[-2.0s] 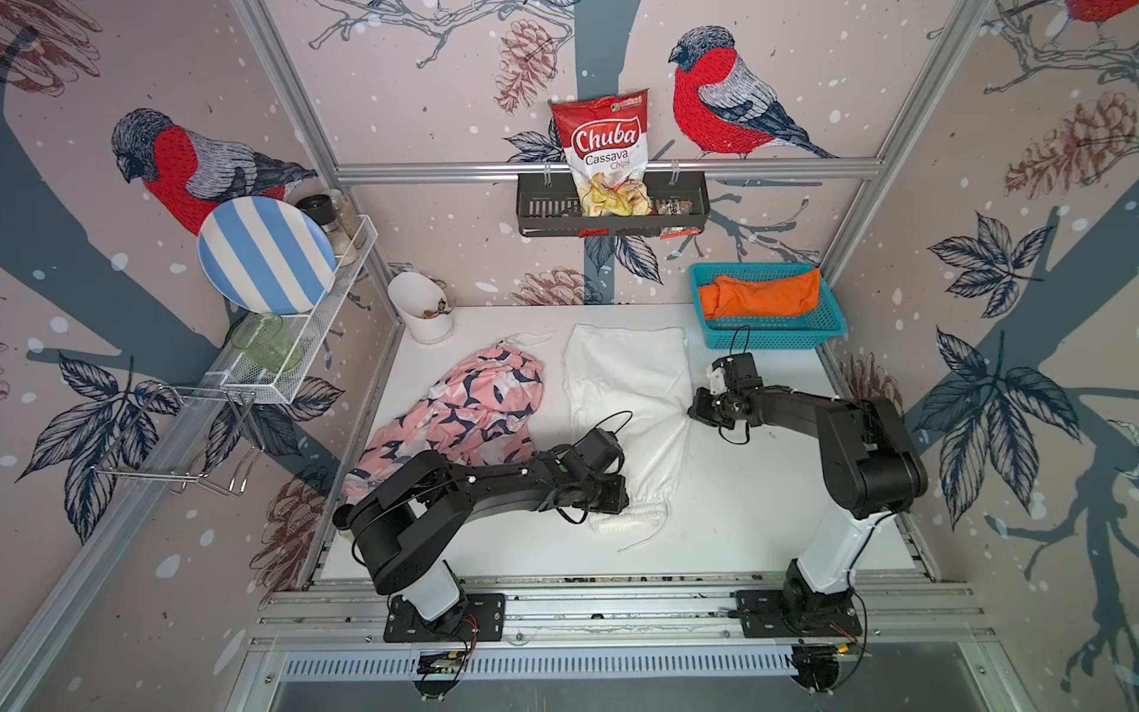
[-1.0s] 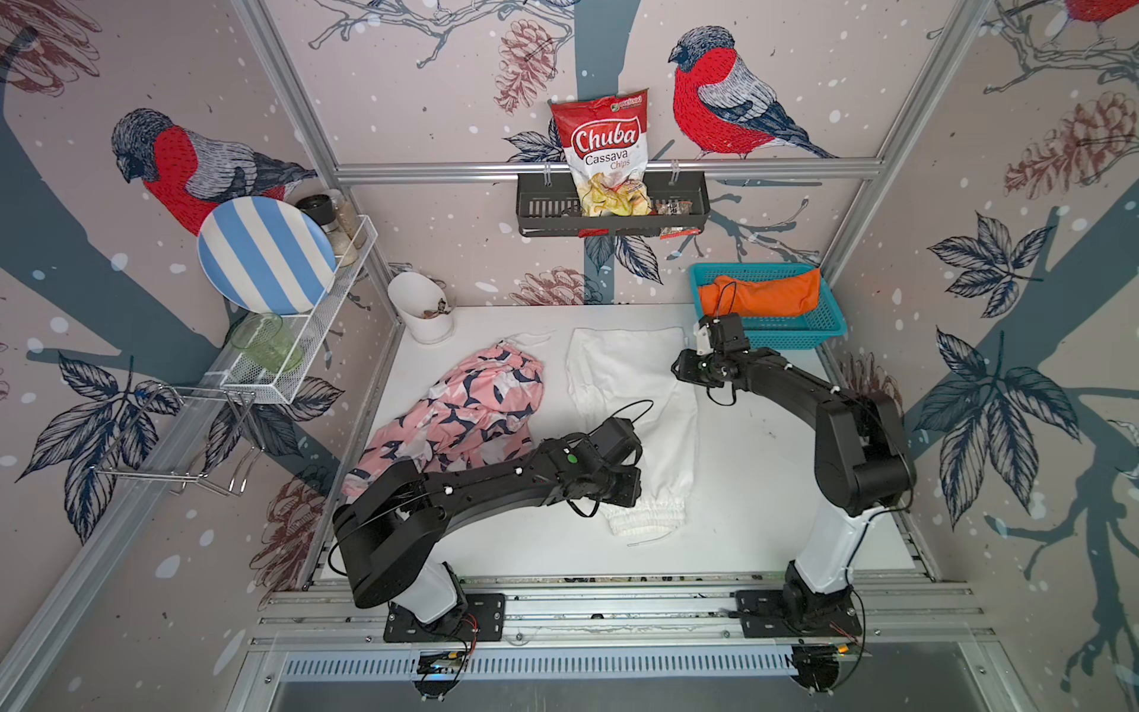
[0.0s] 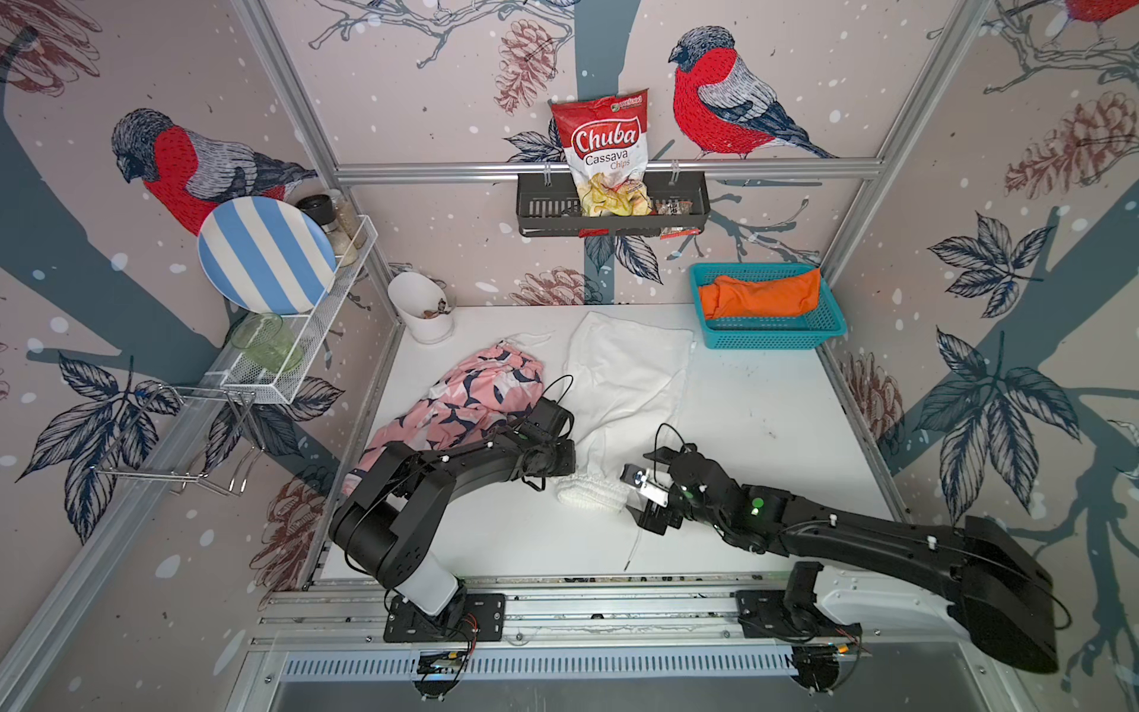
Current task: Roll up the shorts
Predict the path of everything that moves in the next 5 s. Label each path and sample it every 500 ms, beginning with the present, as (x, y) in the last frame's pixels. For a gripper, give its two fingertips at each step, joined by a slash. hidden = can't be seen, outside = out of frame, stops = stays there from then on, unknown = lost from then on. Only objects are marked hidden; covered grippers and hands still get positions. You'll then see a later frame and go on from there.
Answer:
white shorts: (623, 406) (623, 406) (623, 406) (623, 406) (623, 409) (625, 383) stops
robot's left gripper: (562, 463)/(571, 462) (565, 460)/(573, 460) (566, 460)/(574, 460) (572, 468)/(581, 468) (573, 481)/(582, 480) (552, 443)/(569, 442) (566, 451)/(584, 450) (578, 443)/(581, 443) (584, 438)/(588, 438) (585, 437)/(591, 437) (549, 445)/(576, 442)
robot's right gripper: (630, 506)/(644, 458) (622, 513)/(618, 470) (618, 498)/(616, 486) (617, 493)/(616, 491) (618, 495)/(618, 494) (609, 462)/(610, 461) (618, 464)/(619, 464) (620, 465)/(621, 465) (608, 445)/(627, 435) (607, 450)/(609, 448) (596, 470)/(597, 470)

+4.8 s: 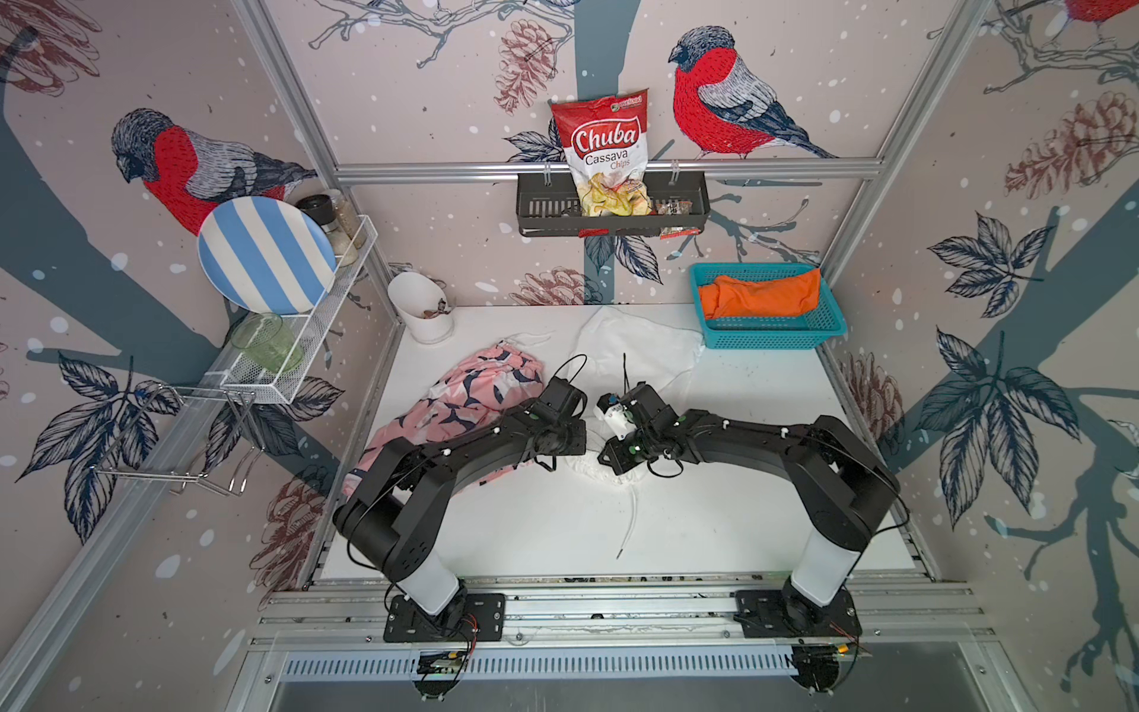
robot's left gripper: (566, 440)/(584, 440) (550, 470)/(582, 462) (571, 463)/(597, 452) (576, 456)/(581, 454) (572, 457)/(577, 455) (574, 460)/(579, 458) (569, 463)/(581, 460) (538, 454)/(563, 448) (555, 451)/(582, 447) (562, 448)/(578, 446) (564, 445)/(580, 443)
robot's right gripper: (600, 460)/(601, 460) (604, 470)/(604, 470) (606, 471)/(606, 471) (610, 459)/(617, 459) (603, 498)/(619, 467) (606, 494)/(610, 465) (607, 481)/(608, 478) (597, 494)/(598, 492) (607, 488)/(608, 489) (612, 467)/(628, 468) (601, 482)/(621, 456)

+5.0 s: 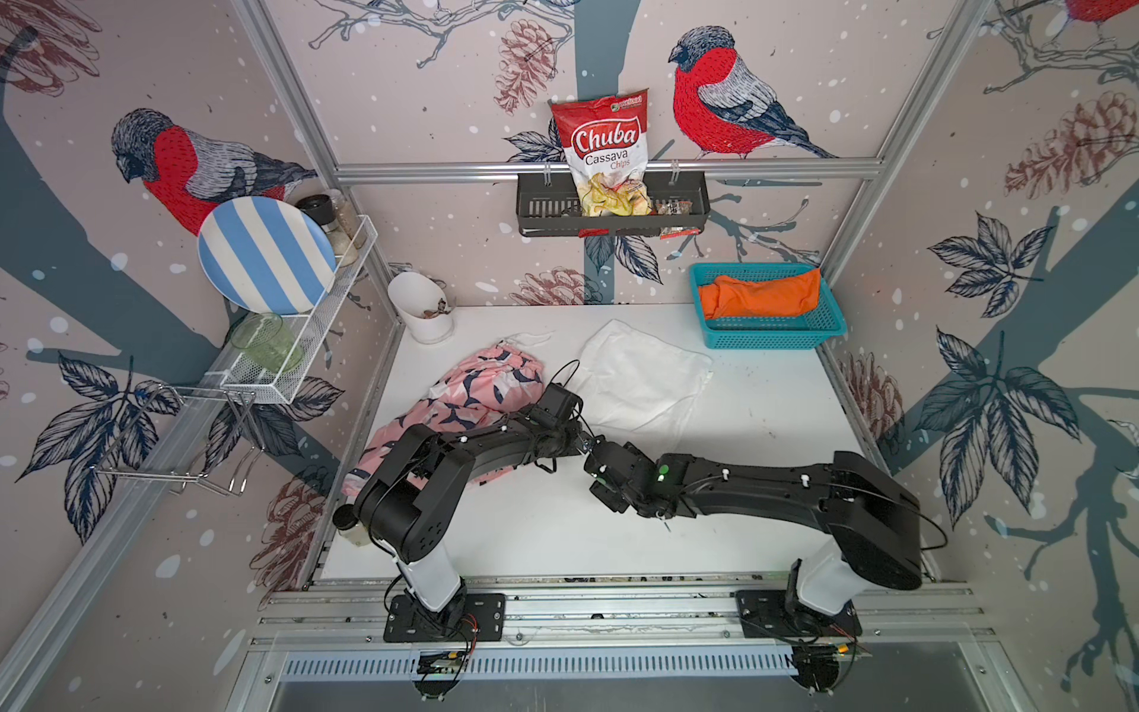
white shorts: (641, 397) (637, 395) (633, 410) (631, 423) (635, 418) (634, 417) (632, 417) (621, 433) (653, 438) (658, 440) (662, 441)
robot's left gripper: (564, 445)/(580, 443) (558, 439)/(579, 437) (536, 443)/(564, 438) (549, 470)/(577, 460) (559, 456)/(579, 449) (562, 453)/(582, 447) (544, 457)/(569, 449) (522, 453)/(551, 444) (560, 451)/(589, 444) (567, 439)/(595, 430) (572, 453)/(603, 442)
robot's right gripper: (601, 482)/(621, 456) (607, 472)/(611, 466) (599, 486)/(600, 486) (597, 498)/(597, 499) (593, 475)/(614, 469) (586, 496)/(612, 464) (588, 483)/(589, 481) (582, 499)/(583, 499) (611, 493)/(611, 494) stops

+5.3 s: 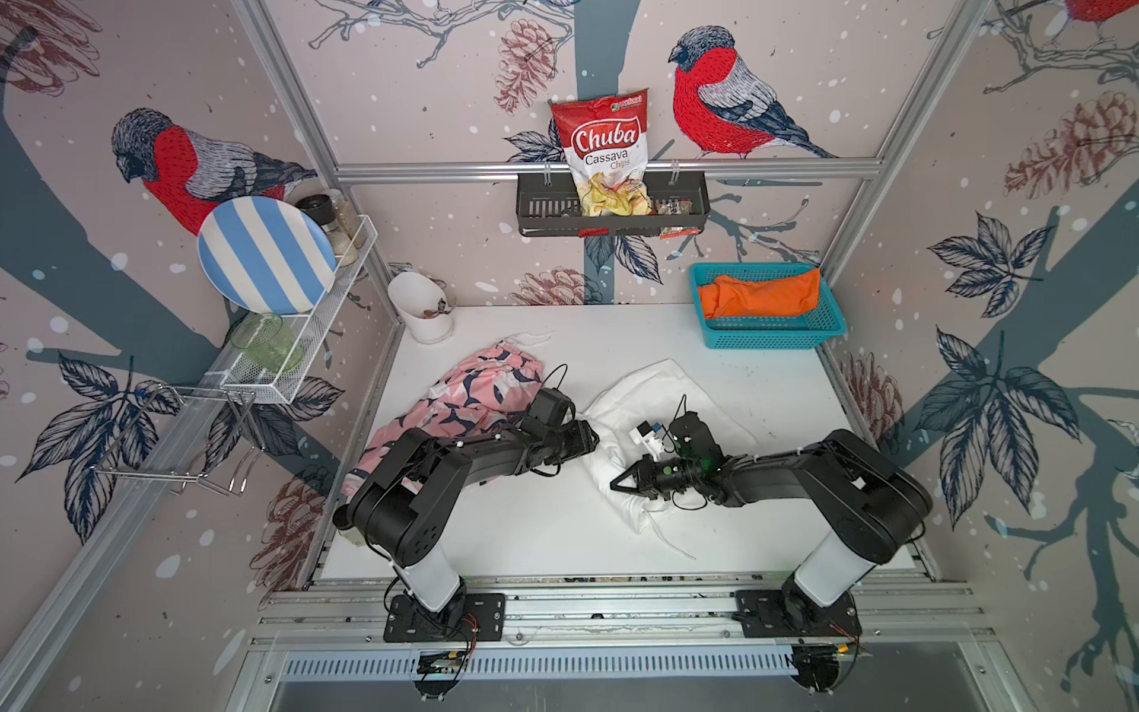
white shorts: (660, 440) (659, 437) (657, 433) (655, 434) (646, 440) (649, 440) (651, 440) (651, 438) (650, 436) (646, 438) (636, 447)
robot's left gripper: (575, 449)/(596, 441) (581, 450)/(585, 449) (580, 452)/(584, 450) (575, 452)/(580, 450) (540, 441)/(565, 433) (568, 443)/(593, 438) (578, 438)/(592, 436) (582, 435)/(596, 433) (579, 436)/(593, 434) (547, 432)/(573, 427) (562, 434)/(592, 430)
robot's right gripper: (612, 487)/(613, 487) (615, 473)/(639, 466) (591, 495)/(621, 466) (606, 493)/(613, 487) (602, 499)/(604, 498) (617, 496)/(618, 497) (615, 480)/(631, 483) (605, 479)/(637, 461) (633, 491)/(648, 476) (620, 495)/(624, 493) (610, 498)/(614, 499)

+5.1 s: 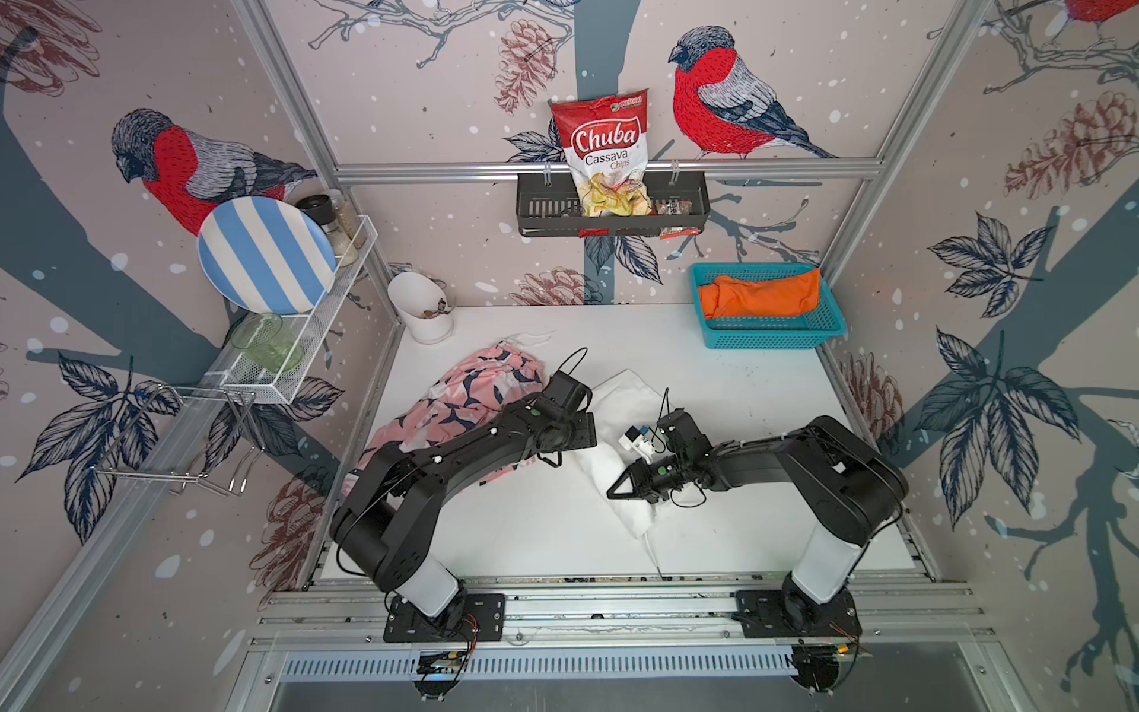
robot's left gripper: (564, 436)/(593, 432) (568, 438)/(590, 436) (569, 438)/(591, 435) (562, 439)/(586, 436) (540, 423)/(568, 417) (546, 437)/(574, 431) (557, 446)/(585, 439) (566, 447)/(591, 441) (565, 446)/(588, 441) (563, 444)/(586, 439) (548, 439)/(576, 432)
robot's right gripper: (610, 497)/(615, 499) (616, 475)/(642, 468) (605, 501)/(631, 476) (629, 493)/(632, 490) (612, 502)/(615, 500) (610, 502)/(612, 502) (612, 502)/(615, 502) (615, 502)/(620, 503) (617, 474)/(639, 469) (605, 487)/(628, 470) (609, 478)/(612, 477)

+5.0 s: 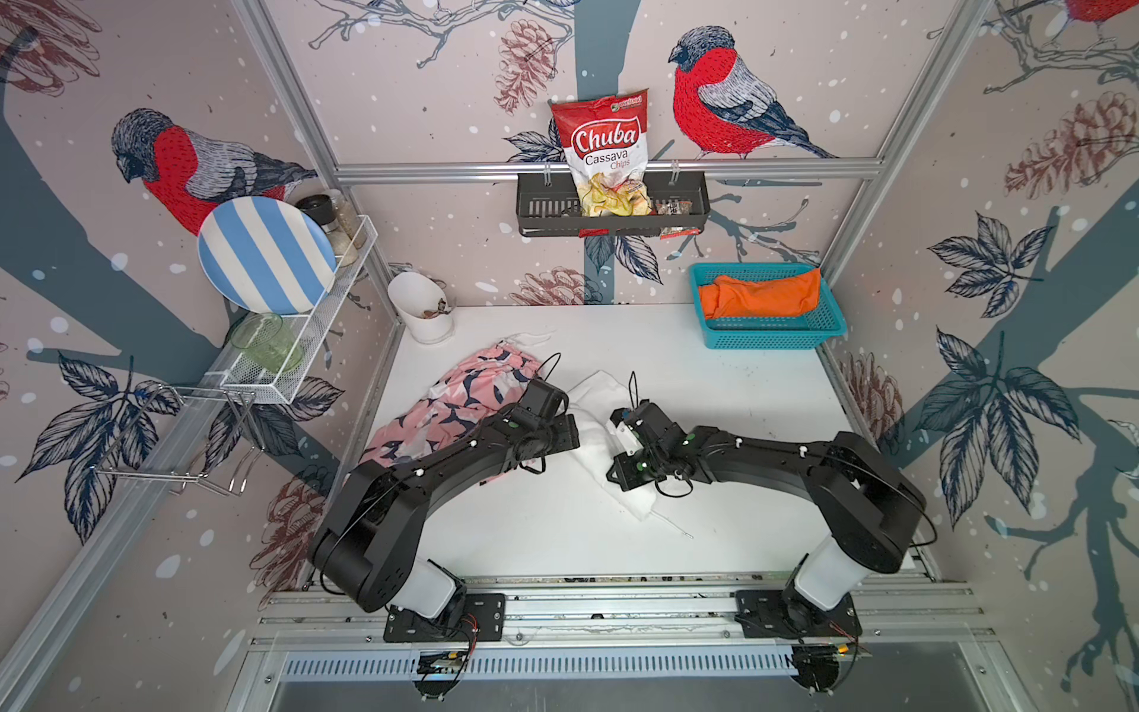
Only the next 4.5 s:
robot's left gripper: (548, 439)/(576, 432) (557, 441)/(575, 436) (547, 447)/(564, 443) (546, 446)/(564, 442) (546, 446)/(564, 443) (546, 447)/(564, 444) (547, 446)/(565, 442) (555, 417)/(577, 413) (533, 426)/(561, 420) (548, 426)/(575, 421)
robot's right gripper: (610, 478)/(612, 477) (603, 483)/(605, 483) (603, 480)/(607, 480) (601, 461)/(621, 453) (593, 486)/(619, 465) (597, 502)/(625, 474) (605, 502)/(617, 489) (608, 499)/(614, 497) (599, 498)/(602, 499) (610, 490)/(614, 490)

